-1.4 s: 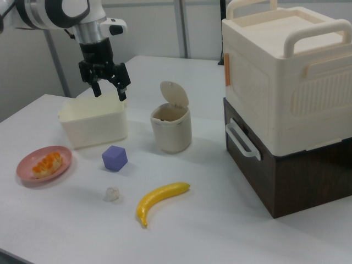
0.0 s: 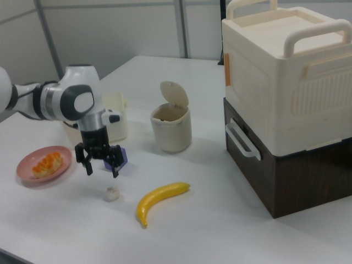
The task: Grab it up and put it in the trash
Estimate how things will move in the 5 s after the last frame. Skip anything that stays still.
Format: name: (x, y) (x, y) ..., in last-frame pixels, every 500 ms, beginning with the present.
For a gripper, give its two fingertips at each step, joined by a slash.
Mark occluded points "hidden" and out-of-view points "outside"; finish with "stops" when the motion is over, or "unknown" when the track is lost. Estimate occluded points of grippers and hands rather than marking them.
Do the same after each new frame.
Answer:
crumpled white paper ball: (112, 194) (110, 193) (109, 193) (126, 142) (146, 103) (161, 101) stops
gripper: (116, 177)/(92, 175) (119, 189)/(95, 189) (115, 194)/(105, 194) (119, 127)/(115, 127) (153, 104)/(149, 105) (166, 100)/(162, 100) stops

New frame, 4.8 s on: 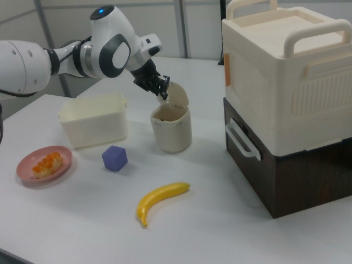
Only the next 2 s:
gripper: (166, 98)/(162, 98) (167, 96)/(162, 95) (165, 94)/(164, 94) (158, 111)/(142, 109) (134, 106)/(113, 103)

